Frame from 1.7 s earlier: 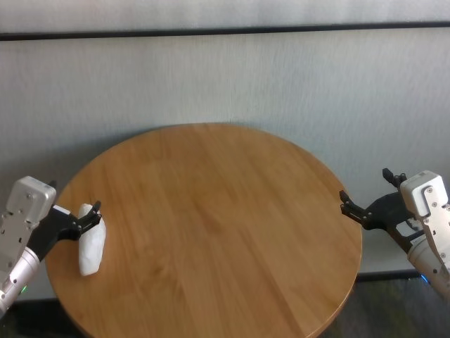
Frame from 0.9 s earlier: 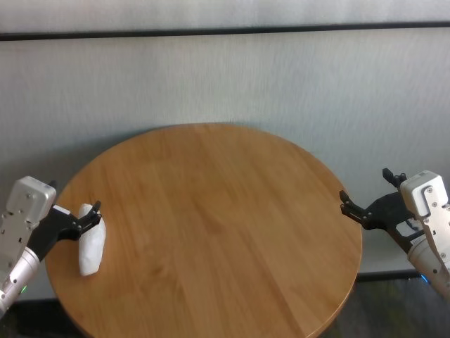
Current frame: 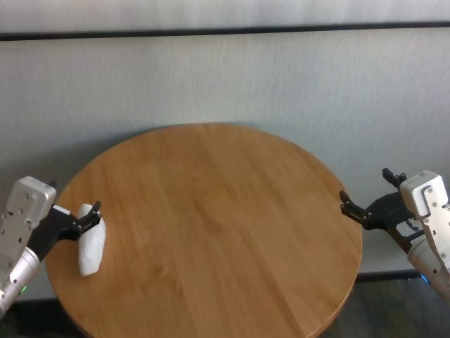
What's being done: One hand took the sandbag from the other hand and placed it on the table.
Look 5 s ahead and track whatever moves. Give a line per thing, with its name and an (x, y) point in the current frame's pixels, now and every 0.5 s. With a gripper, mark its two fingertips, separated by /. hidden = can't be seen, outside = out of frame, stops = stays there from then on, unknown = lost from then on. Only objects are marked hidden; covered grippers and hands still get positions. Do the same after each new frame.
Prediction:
robot's left gripper: (56, 172)/(98, 192) (58, 173)/(99, 194) (61, 179)/(102, 200) (61, 195)/(103, 211) (56, 212)/(98, 221) (58, 217)/(101, 224) (63, 219)/(106, 226) (66, 223)/(108, 229) (67, 228)/(109, 233) (70, 231)/(111, 237) (69, 234)/(110, 240)

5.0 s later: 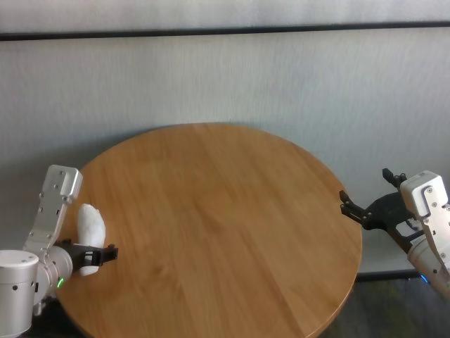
robot's left gripper: (69, 234)/(110, 240) (67, 234)/(109, 240) (68, 231)/(109, 238) (68, 227)/(109, 235) (68, 228)/(110, 235) (68, 228)/(109, 236) (67, 228)/(107, 235) (71, 229)/(104, 235) (76, 230)/(99, 234) stops

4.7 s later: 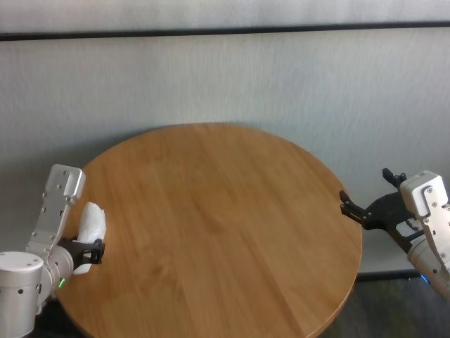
white sandbag: (89, 237) (89, 237) (89, 237) (89, 237) (89, 237) (89, 237) (89, 237) (89, 235) (99, 224) (116, 207) (142, 182)
robot's left gripper: (79, 231)/(96, 234) (79, 231)/(96, 234) (79, 231)/(96, 234) (79, 231)/(96, 234) (79, 231)/(96, 234) (79, 231)/(96, 234) (79, 231)/(96, 234) (81, 228)/(98, 231) (90, 218)/(107, 222) (105, 201)/(122, 205) (132, 181)/(148, 186)

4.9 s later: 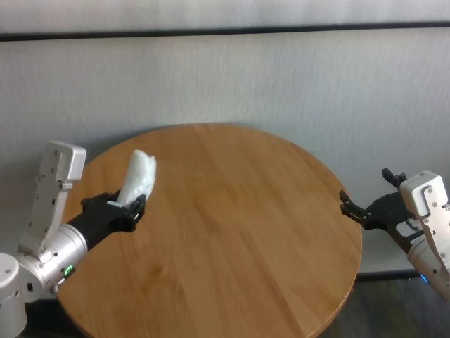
white sandbag: (136, 184) (167, 173) (198, 164) (219, 172) (222, 171) (226, 169) stops
robot's left gripper: (127, 184)/(143, 189) (157, 170)/(172, 177) (184, 164)/(199, 173) (206, 168)/(220, 179) (217, 167)/(231, 178) stops
robot's right gripper: (341, 190)/(380, 171) (341, 190)/(380, 171) (341, 190)/(380, 171) (341, 190)/(380, 171) (341, 190)/(380, 171) (341, 190)/(380, 171) (341, 190)/(380, 171) (341, 190)/(380, 171) (341, 190)/(380, 171) (340, 191)/(379, 171) (332, 190)/(371, 168)

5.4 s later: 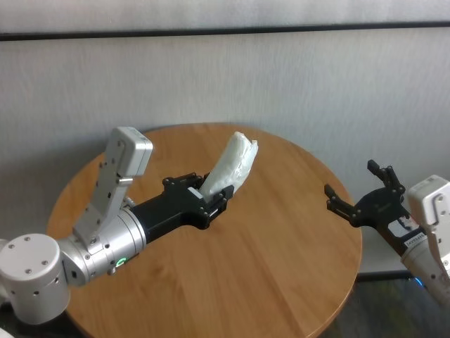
robot's right gripper: (326, 183)/(366, 162) (327, 170)/(365, 157) (323, 156)/(354, 156) (314, 149)/(339, 156) (310, 152)/(334, 160) (302, 153)/(325, 162) (285, 148)/(304, 158) (260, 148)/(278, 157) (240, 147)/(258, 156) (229, 145)/(247, 154) (226, 144)/(244, 155)

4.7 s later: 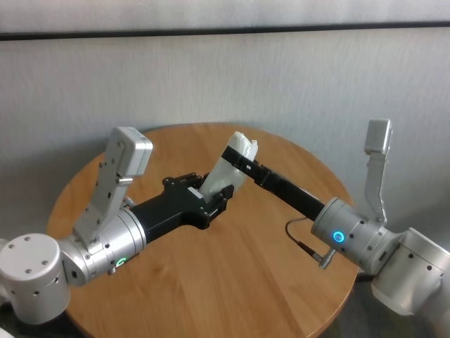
robot's left gripper: (218, 165)/(232, 176) (218, 165)/(232, 176) (218, 165)/(232, 176) (218, 165)/(232, 176) (218, 165)/(232, 176) (218, 165)/(232, 176) (218, 165)/(232, 176) (218, 165)/(232, 176) (217, 163)/(235, 177) (212, 159)/(240, 182) (208, 157)/(243, 184)

